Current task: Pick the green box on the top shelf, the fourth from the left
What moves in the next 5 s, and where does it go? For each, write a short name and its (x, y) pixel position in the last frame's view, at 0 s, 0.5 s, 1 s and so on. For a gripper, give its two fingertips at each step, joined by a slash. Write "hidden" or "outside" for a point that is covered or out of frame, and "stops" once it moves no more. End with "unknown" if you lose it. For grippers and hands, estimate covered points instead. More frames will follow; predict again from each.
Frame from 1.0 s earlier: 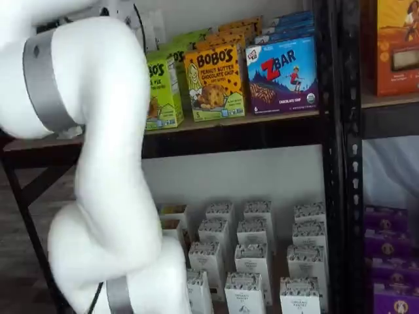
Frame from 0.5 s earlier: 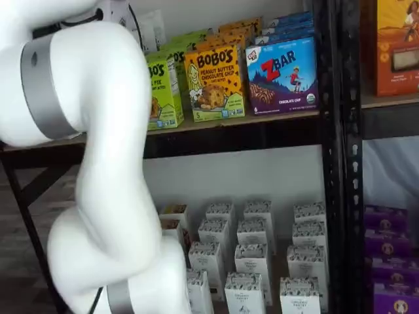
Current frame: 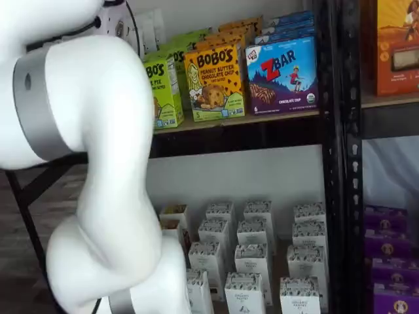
robot gripper: (128, 72)/(94, 75) (128, 75)/(94, 77) (132, 73)/(99, 76) (138, 69)/(105, 71) (143, 65)/(111, 68) (147, 62)/(116, 65) (151, 60)/(121, 62) (154, 57)/(125, 60) (157, 57)/(128, 60) (158, 59)/(130, 62) (159, 61)/(131, 64)

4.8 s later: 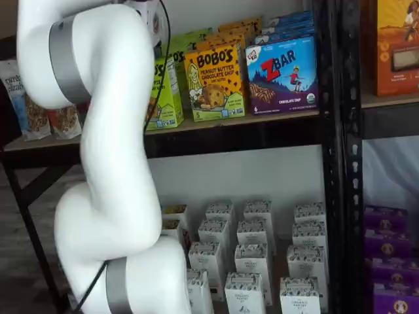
robot gripper: (159, 60)/(131, 63) (158, 63)/(131, 66) (157, 66)/(132, 68) (156, 68)/(133, 71) (151, 69)/(138, 71) (149, 69)/(139, 71) (149, 69)/(139, 71) (149, 68)/(139, 70) (148, 68)/(138, 70) (148, 66)/(138, 68) (146, 64)/(136, 66)

